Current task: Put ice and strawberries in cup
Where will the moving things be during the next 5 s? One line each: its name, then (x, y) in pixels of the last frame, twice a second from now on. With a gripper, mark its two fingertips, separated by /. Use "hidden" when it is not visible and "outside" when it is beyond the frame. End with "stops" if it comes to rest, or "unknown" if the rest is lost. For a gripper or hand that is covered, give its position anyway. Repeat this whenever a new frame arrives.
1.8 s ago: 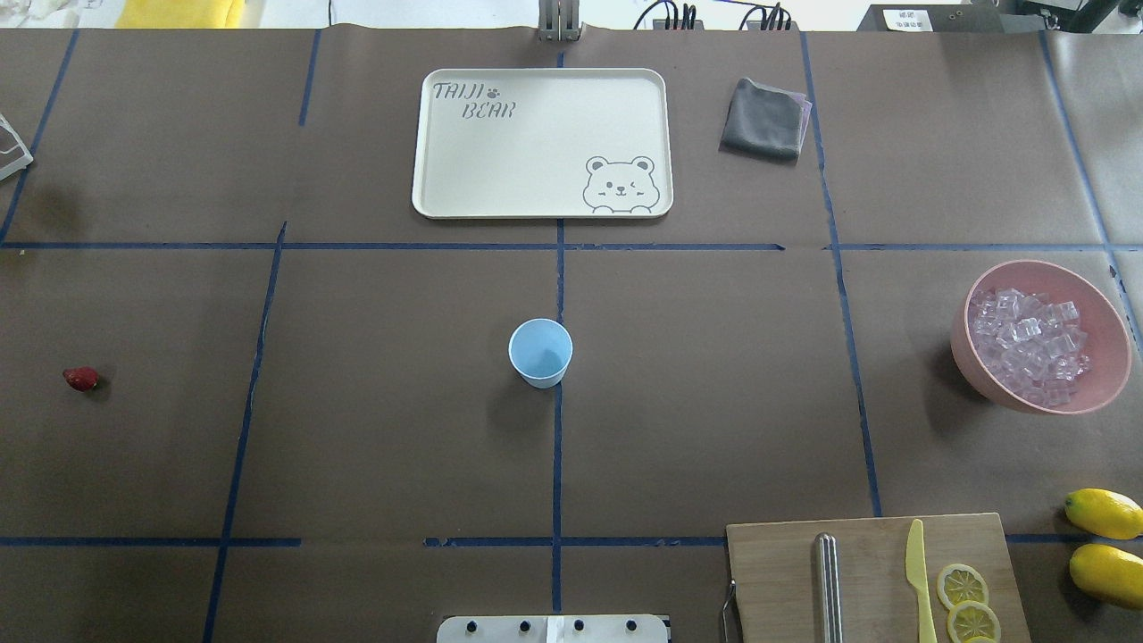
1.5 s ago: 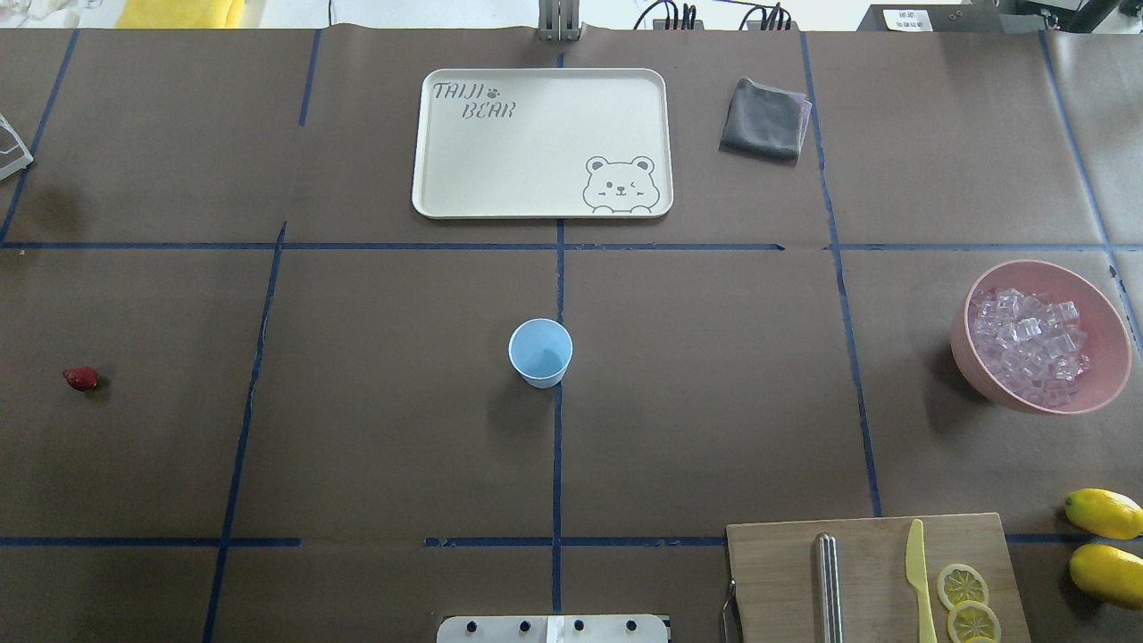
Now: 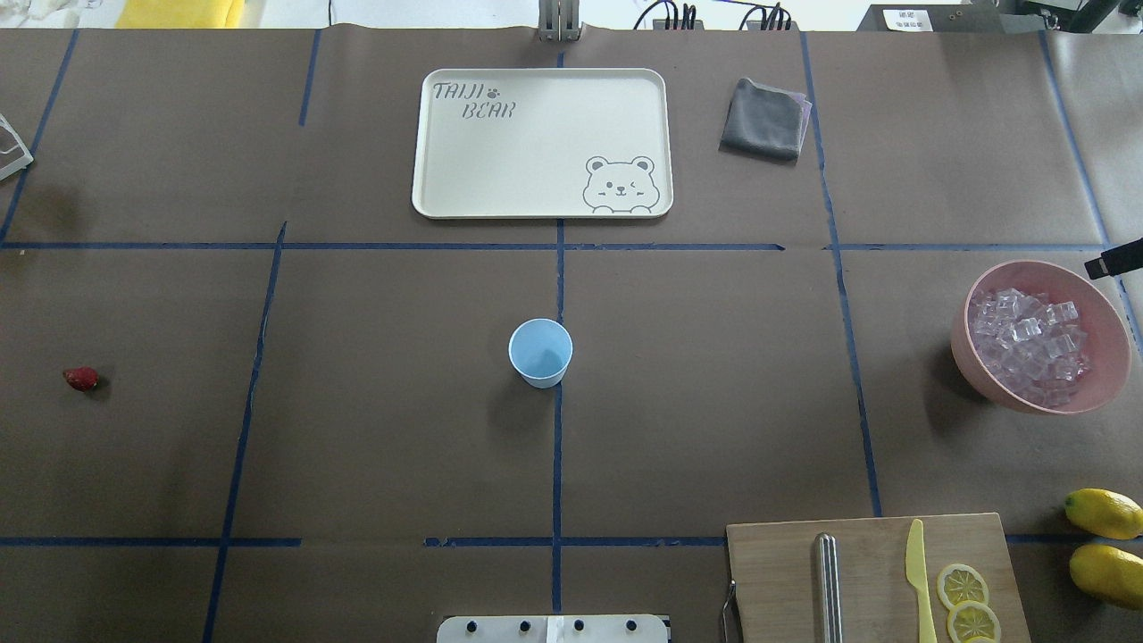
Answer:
clear ice cube: (1064, 313) (1064, 313) (1064, 313) (1064, 313) (1064, 313) (1064, 313) (1064, 313) (1065, 314) (1066, 316) (1078, 287) (989, 260)
robot's right gripper: (1090, 272)/outside (1060, 301)/(1108, 286) (1045, 316)/(1087, 301) (1045, 319)/(1080, 307) (1047, 322)/(1081, 310) (1054, 322)/(1088, 311) (1055, 321)/(1085, 310) (1059, 319)/(1079, 313) (1061, 316)/(1075, 311) (1080, 286)/(1095, 281) (1041, 213)/(1058, 210)

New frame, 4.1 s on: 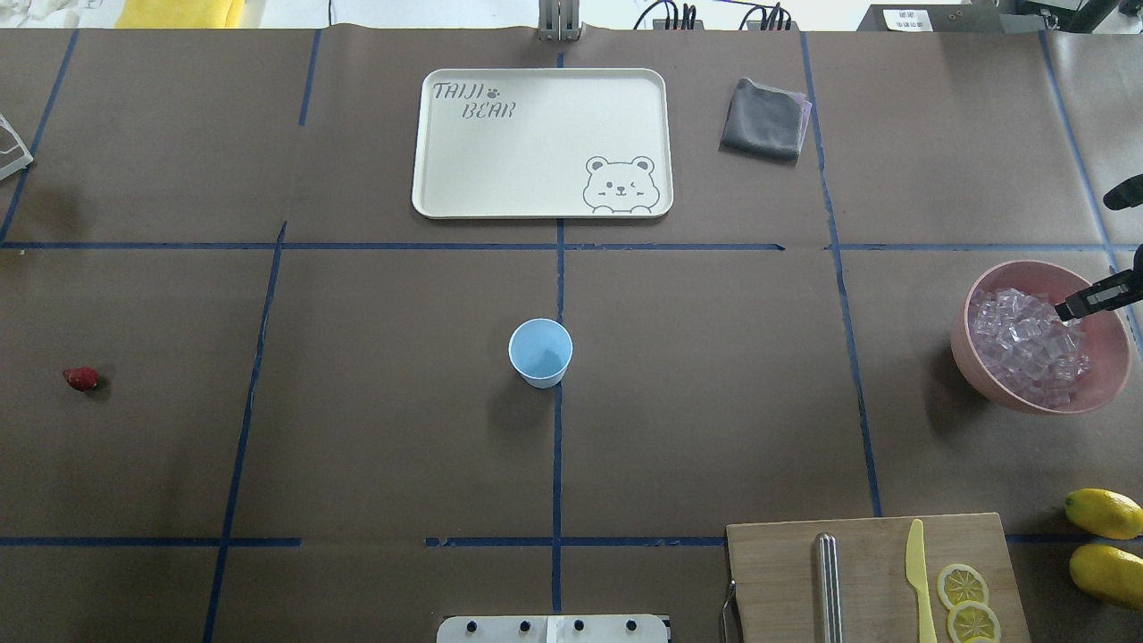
clear ice cube: (1066, 316) (1082, 276) (948, 255) (796, 236) (708, 267) (623, 298) (538, 330) (532, 335) (533, 342) (536, 360) (538, 366)
robot's right gripper: (1062, 312)/(1076, 307) (1083, 271)/(1098, 267) (1004, 203)/(1021, 199) (791, 228)/(811, 226) (628, 288)/(648, 287) (532, 314)/(551, 313) (523, 327)/(542, 326) (527, 330)/(545, 329) (522, 331)/(546, 329) (509, 330)/(558, 327) (500, 306)/(577, 302)

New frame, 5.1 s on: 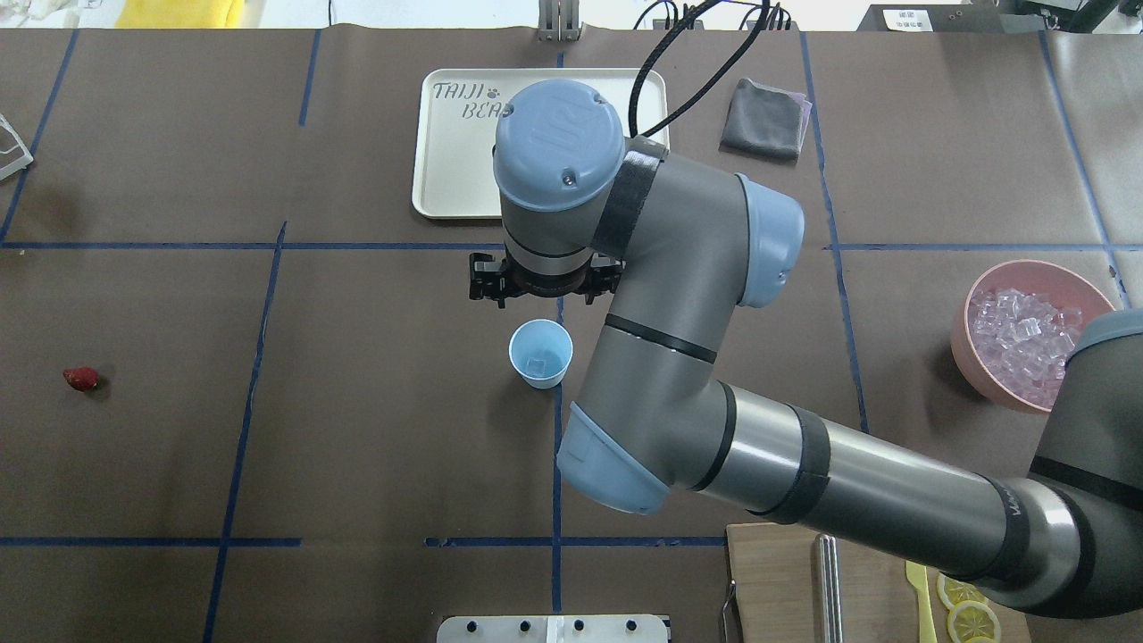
robot's right gripper: (509, 299)/(588, 295) (653, 263)/(739, 247) (826, 258)/(903, 227) (967, 306)/(1033, 270) (1048, 326)/(1111, 288) (1048, 331)/(1107, 297) (1048, 338)/(1107, 309) (1041, 357)/(1098, 327) (1036, 366)/(1092, 336) (1039, 364)/(1082, 341) (1047, 359)/(1067, 348)

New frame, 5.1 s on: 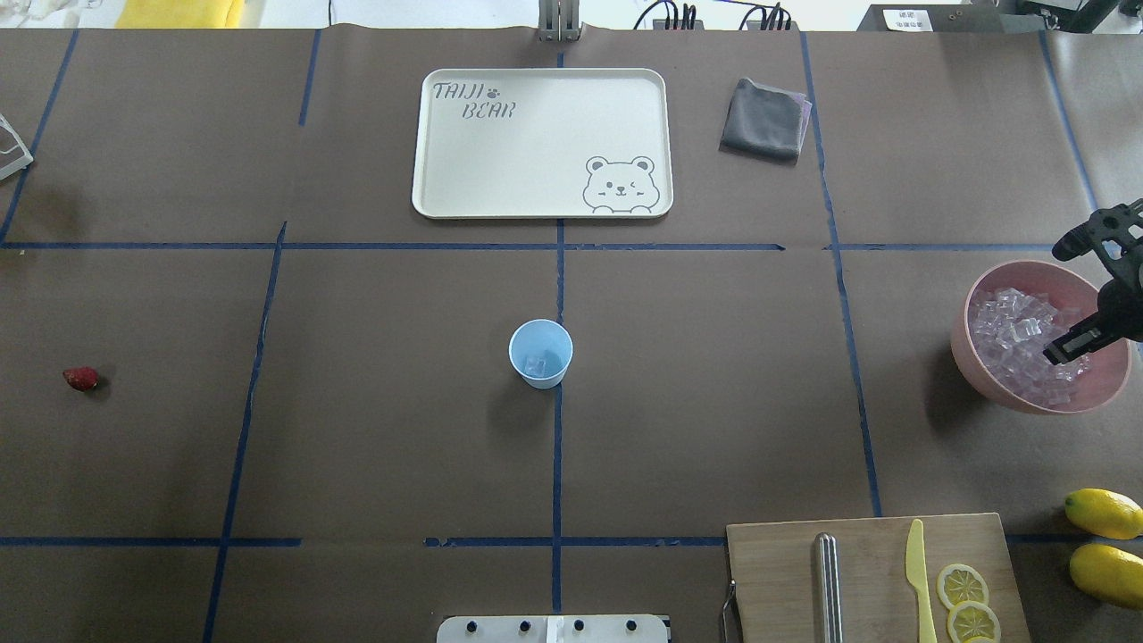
clear ice cube: (1063, 364) (1068, 366) (1097, 350) (1100, 321) (945, 271) (749, 281) (631, 293) (563, 312) (548, 332) (540, 340) (538, 343)
robot's right gripper: (1049, 357)/(1064, 349) (1057, 359)/(1071, 351) (1092, 351)/(1106, 344) (1093, 318)/(1108, 311) (951, 263)/(967, 257) (737, 284)/(755, 281) (607, 294)/(625, 292) (549, 317)/(567, 316) (539, 335)/(557, 333) (531, 343)/(548, 341) (519, 342)/(550, 339)

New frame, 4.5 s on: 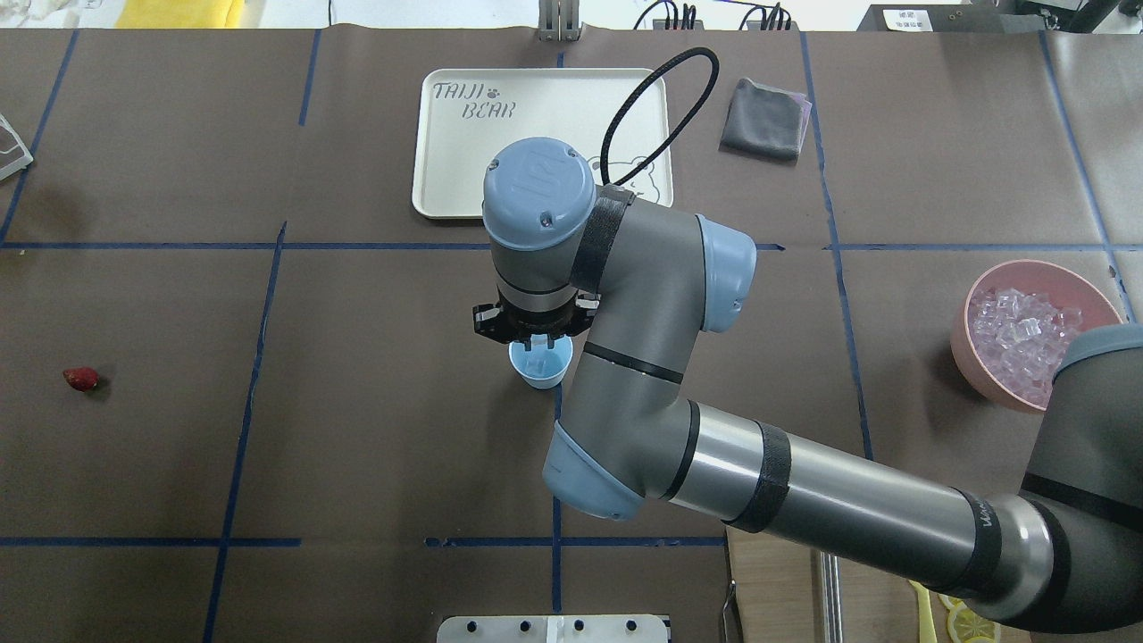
robot's right gripper: (530, 343)/(547, 341) (517, 342)/(552, 338) (516, 343)/(557, 338) (516, 342)/(557, 338) (506, 340)/(563, 334) (512, 314)/(589, 307) (647, 269)/(726, 254) (834, 232)/(907, 207) (970, 256)/(1039, 230) (1020, 292)/(1088, 269) (1019, 302)/(1083, 283)

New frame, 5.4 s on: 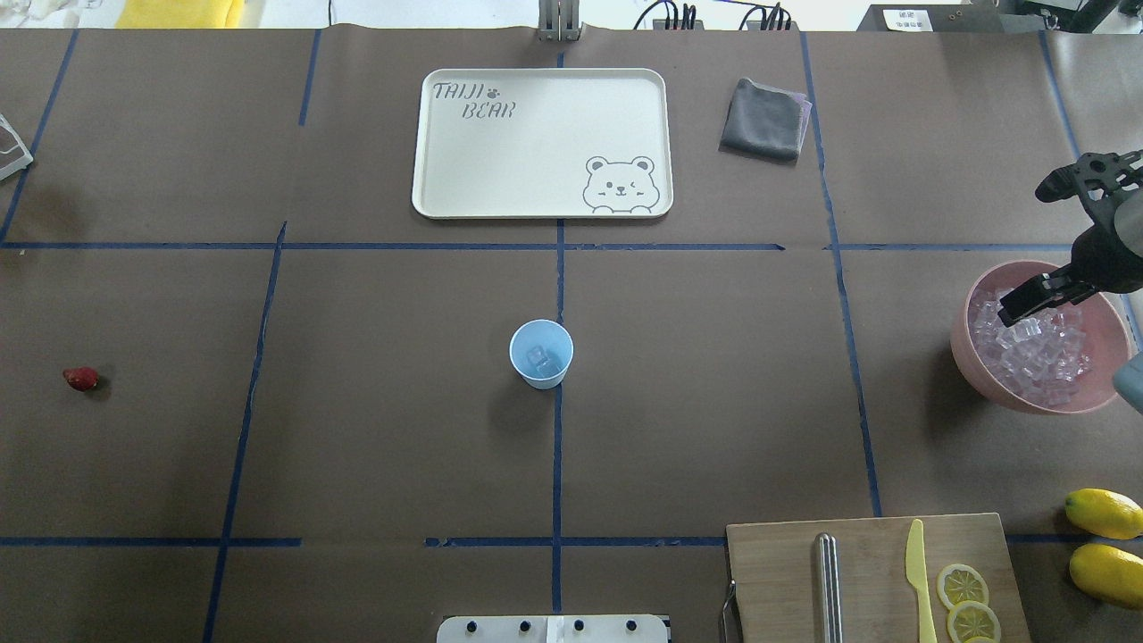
clear ice cube: (1025, 330) (1025, 330) (1025, 330) (1025, 330) (1024, 333) (1022, 337) (1030, 336) (990, 310) (839, 277) (653, 303) (556, 328)
robot's right gripper: (1004, 319)/(1066, 299) (998, 340)/(1058, 318) (998, 344)/(1053, 324) (1004, 347)/(1052, 329) (1008, 349)/(1051, 333) (1017, 344)/(1034, 338) (1027, 344)/(1041, 338) (1017, 311)/(1032, 305) (819, 277)/(836, 273) (620, 301)/(638, 299) (532, 336)/(549, 334)

